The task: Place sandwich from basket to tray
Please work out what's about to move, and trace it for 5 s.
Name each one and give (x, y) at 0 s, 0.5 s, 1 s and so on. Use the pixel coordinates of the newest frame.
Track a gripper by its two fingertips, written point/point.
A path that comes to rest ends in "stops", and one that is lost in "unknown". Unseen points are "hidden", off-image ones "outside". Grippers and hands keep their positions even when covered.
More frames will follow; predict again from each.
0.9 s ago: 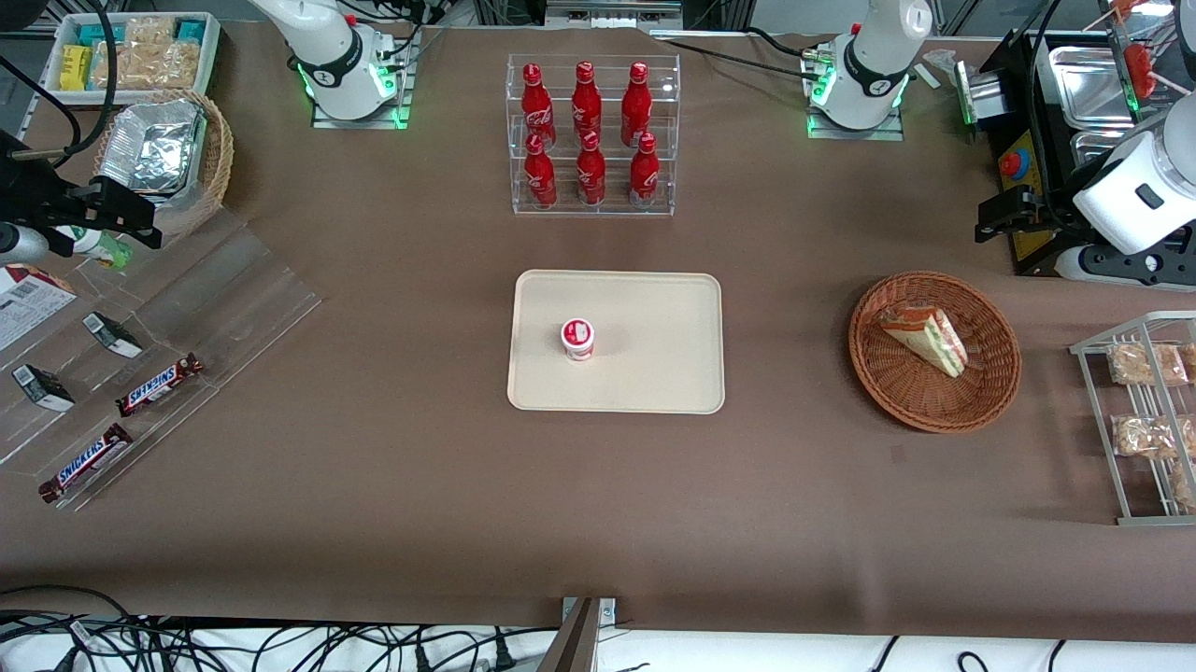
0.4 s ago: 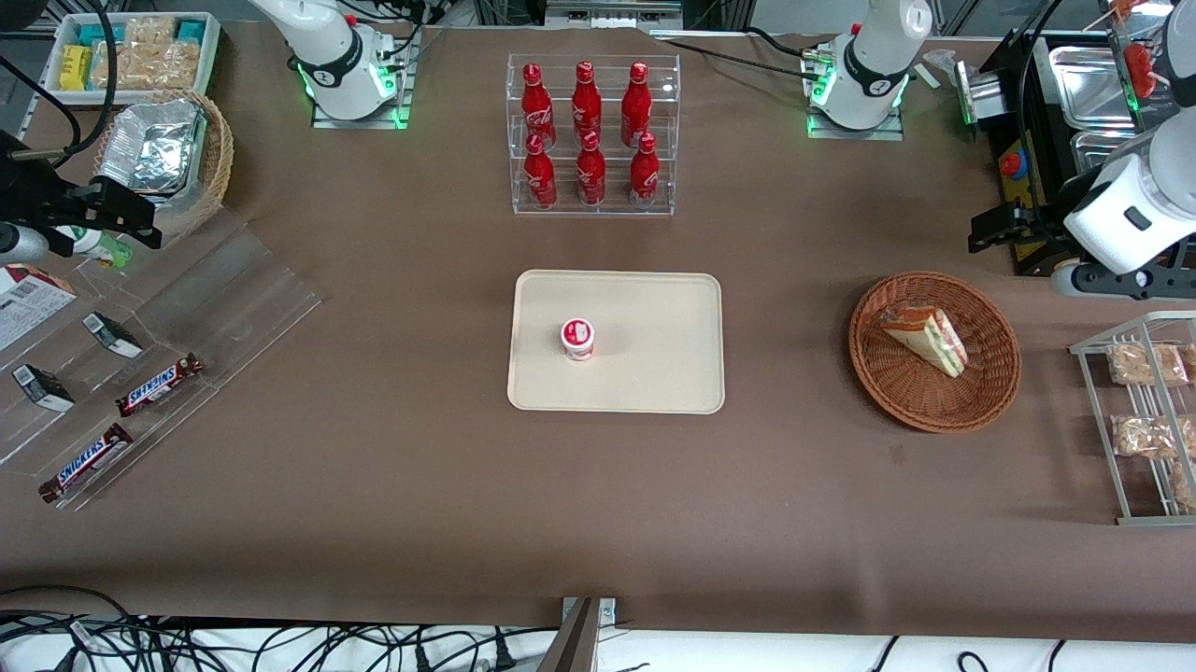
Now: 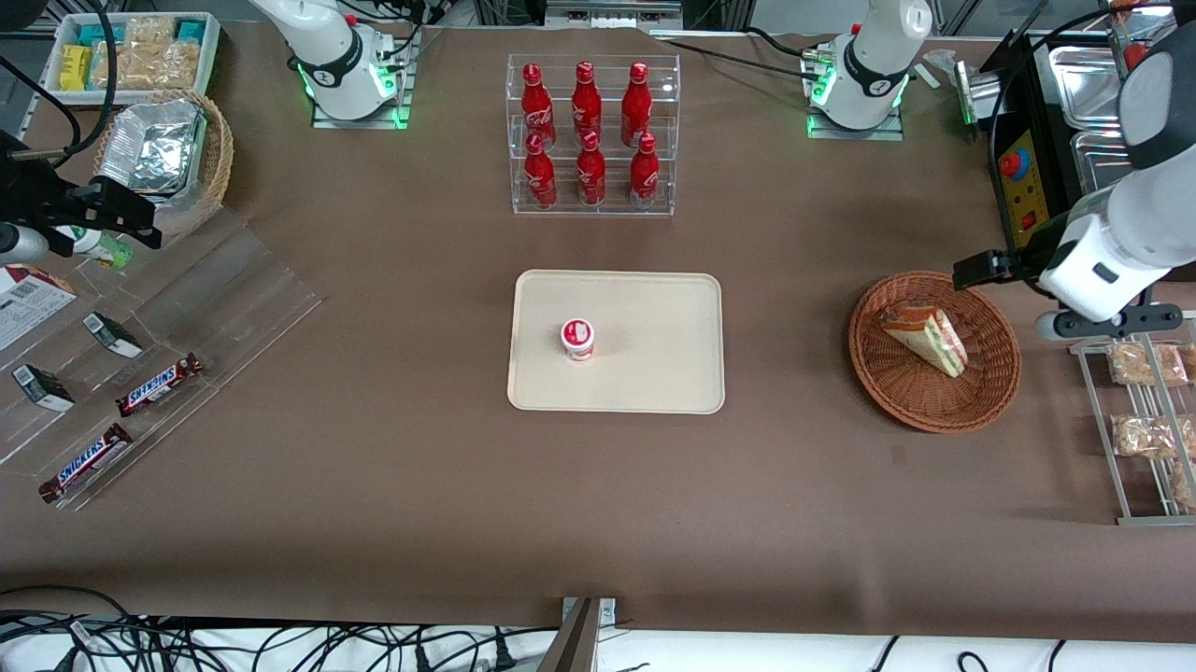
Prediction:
wrapped triangular sandwich: (929, 338) (929, 338) (929, 338) (929, 338) (929, 338) (929, 338) (929, 338) (937, 340) (966, 334) (968, 319) (882, 310)
gripper: (957, 284)/(1025, 277) (937, 330)/(992, 306) (949, 349)/(993, 319) (927, 357)/(962, 325) (919, 357)/(952, 326) (913, 349)/(945, 318) (910, 345)/(930, 324) (919, 343)/(928, 333) (955, 329)/(965, 321) (962, 309)/(973, 304) (875, 289)/(887, 289)

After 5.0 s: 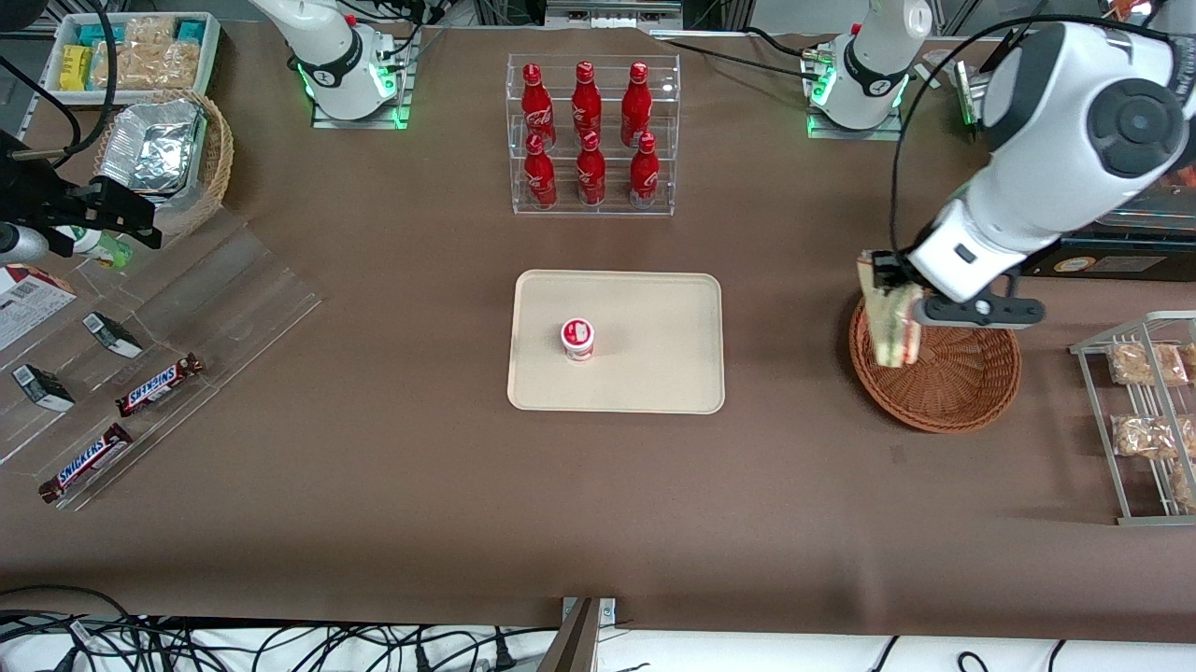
wrapped triangular sandwich: (890, 310) (810, 309) (736, 311) (692, 321) (673, 329) stops
gripper: (886, 291)/(897, 292) (805, 273)/(816, 276) (734, 279)/(745, 281) (679, 297)/(689, 298) (666, 312)/(675, 313) (661, 315)/(669, 316) (655, 317)/(676, 319) (649, 330)/(700, 329) (707, 350)/(765, 336) (799, 359)/(858, 333) (855, 348)/(917, 325)

